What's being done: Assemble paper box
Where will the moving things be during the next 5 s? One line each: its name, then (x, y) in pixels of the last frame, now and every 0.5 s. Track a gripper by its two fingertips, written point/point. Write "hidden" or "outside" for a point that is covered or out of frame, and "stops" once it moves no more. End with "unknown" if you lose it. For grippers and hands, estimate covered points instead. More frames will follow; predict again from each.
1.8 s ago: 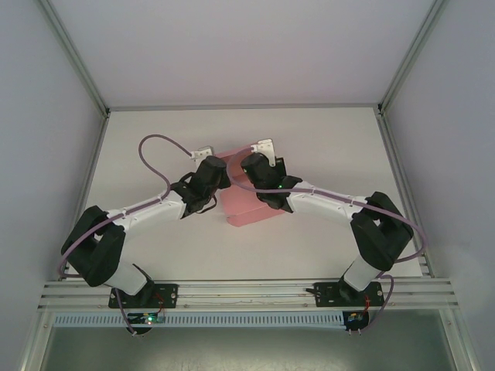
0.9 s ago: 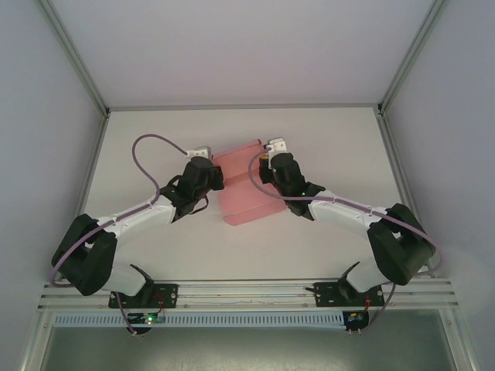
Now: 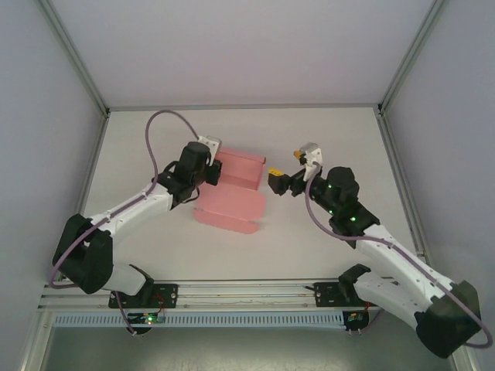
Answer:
pink paper box: (231, 189) (207, 198) (217, 197) (224, 198) stops
robot's left gripper: (214, 159)/(215, 160) (226, 165)/(226, 166) (252, 192)/(251, 192) (262, 203)/(248, 209) (281, 194)/(259, 212) (253, 127)/(256, 158) (159, 127)/(189, 122) (155, 178)/(181, 168) stops
robot's right gripper: (270, 167)/(294, 152) (294, 173)/(320, 162) (303, 178)/(328, 170) (317, 177)/(344, 177) (319, 178)/(345, 181) (316, 178)/(342, 181) (285, 173)/(310, 170) (249, 179)/(268, 165) (243, 178)/(251, 157) (242, 183)/(248, 165) (241, 191)/(251, 177)

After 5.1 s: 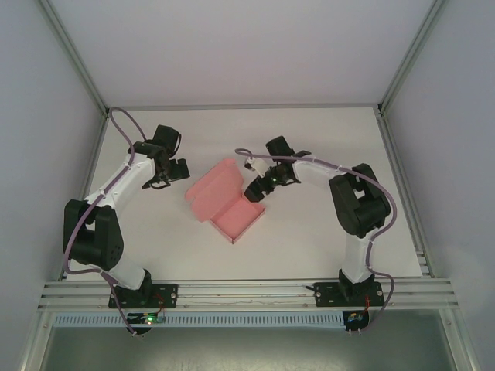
pink paper box: (224, 200) (224, 200) (241, 179) (247, 182) (247, 182) (247, 182) (247, 181) (247, 179) (249, 176) (250, 170) (249, 169)
robot's left gripper: (152, 180)/(179, 172) (149, 179)/(177, 171) (147, 176)/(175, 168) (184, 169)/(206, 166) (215, 156)/(225, 162) (217, 166)/(223, 171) (218, 173)/(220, 175) (220, 171)/(221, 171) (222, 164)/(222, 164) (226, 154)/(227, 155) (227, 155)/(228, 155)
robot's right gripper: (245, 194)/(255, 182) (249, 195)/(255, 190) (266, 189)/(267, 189) (266, 189)/(277, 190) (277, 163)/(296, 159) (263, 162)/(276, 154) (262, 159)/(274, 150) (263, 163)/(268, 156) (270, 158)/(271, 158) stops

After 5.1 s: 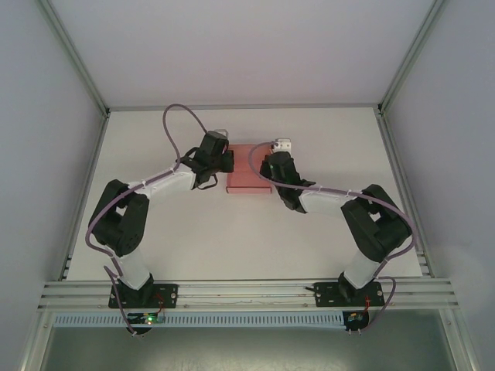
pink paper box: (249, 169) (251, 173) (252, 181) (252, 189) (251, 189) (250, 190) (249, 191) (247, 189) (243, 190) stops
robot's left gripper: (227, 155)/(228, 155) (231, 162)/(232, 162) (232, 170)/(233, 170) (221, 187)/(232, 187) (202, 185)/(228, 179) (215, 184)/(235, 169) (229, 184)/(243, 170) (222, 191)/(237, 179) stops
robot's right gripper: (269, 154)/(270, 154) (272, 162)/(273, 162) (274, 172)/(274, 172) (275, 179)/(275, 179) (275, 181)/(276, 181) (272, 183)/(272, 183) (272, 185)/(273, 184) (256, 197)/(270, 191) (249, 212)/(271, 195) (264, 187)/(290, 182) (256, 177)/(280, 182)

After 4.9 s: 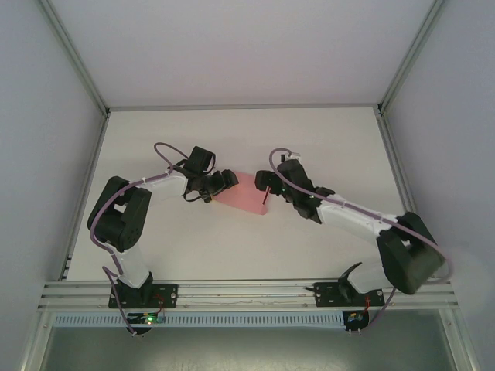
pink paper box: (242, 192) (243, 193) (245, 193) (246, 192) (247, 191) (247, 191) (247, 192) (247, 192) (245, 190) (251, 180) (257, 169)
robot's left gripper: (221, 193)/(236, 182) (221, 193)/(236, 183) (220, 196)/(235, 186) (215, 198)/(232, 189) (214, 185)/(231, 179) (225, 188)/(231, 186) (225, 188)/(227, 187) (225, 189)/(225, 188) (223, 188)/(225, 187) (213, 160)/(233, 164) (230, 157)/(250, 179)
robot's right gripper: (260, 174)/(285, 177) (254, 183)/(277, 189) (255, 188)/(271, 191) (259, 186)/(270, 188) (258, 184)/(268, 184) (257, 184)/(268, 183) (258, 181)/(274, 183) (253, 188)/(267, 194) (253, 186)/(258, 190) (258, 180)/(263, 184) (264, 169)/(268, 174)

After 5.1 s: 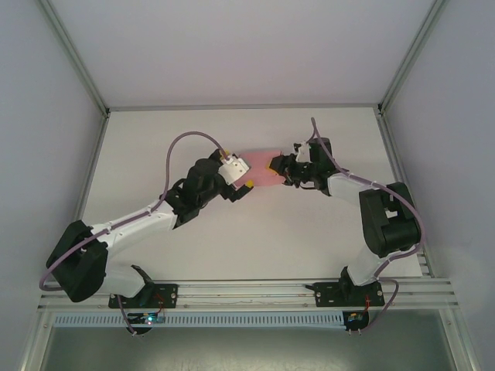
pink paper box: (258, 168) (259, 164) (258, 163) (255, 170) (255, 170) (255, 169) (255, 169) (254, 171) (253, 176) (254, 179) (258, 180)
robot's left gripper: (229, 154)/(249, 176) (247, 161)/(260, 189) (252, 164)/(261, 192) (256, 164)/(261, 181) (259, 171)/(261, 180) (258, 172)/(260, 176) (254, 168)/(259, 182) (255, 167)/(259, 177) (249, 168)/(250, 173) (247, 179)/(251, 188) (211, 121)/(240, 131)
robot's right gripper: (267, 165)/(271, 171) (268, 156)/(271, 163) (267, 157)/(270, 165) (262, 166)/(265, 174) (262, 165)/(266, 175) (260, 166)/(264, 177) (261, 164)/(263, 174) (263, 163)/(266, 174) (264, 165)/(269, 184) (286, 170)/(299, 189) (277, 166)/(294, 181)

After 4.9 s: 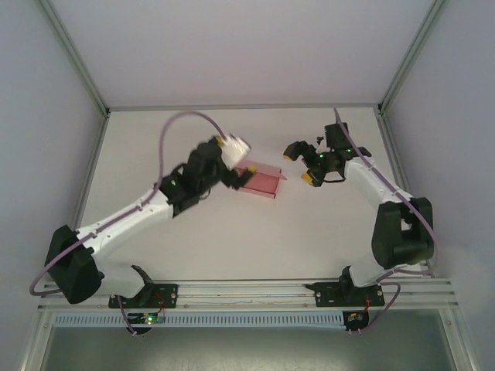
pink paper box: (258, 179) (258, 182) (259, 182) (258, 180) (255, 177) (258, 173) (261, 169) (257, 173) (255, 175) (254, 172) (246, 182)
robot's left gripper: (226, 142)/(250, 163) (224, 160)/(245, 163) (234, 174)/(245, 173) (238, 173)/(239, 172) (235, 173)/(237, 172) (231, 148)/(250, 162) (247, 159)/(260, 185) (244, 164)/(252, 181) (247, 172)/(251, 180) (245, 171)/(249, 179) (235, 179)/(238, 188)
robot's right gripper: (285, 156)/(301, 174) (273, 180)/(288, 189) (274, 184)/(287, 189) (272, 181)/(289, 190) (264, 175)/(271, 181) (264, 169)/(268, 175) (266, 162)/(269, 171) (265, 168)/(268, 177) (263, 163)/(268, 178) (271, 161)/(279, 185) (303, 147)/(314, 157)

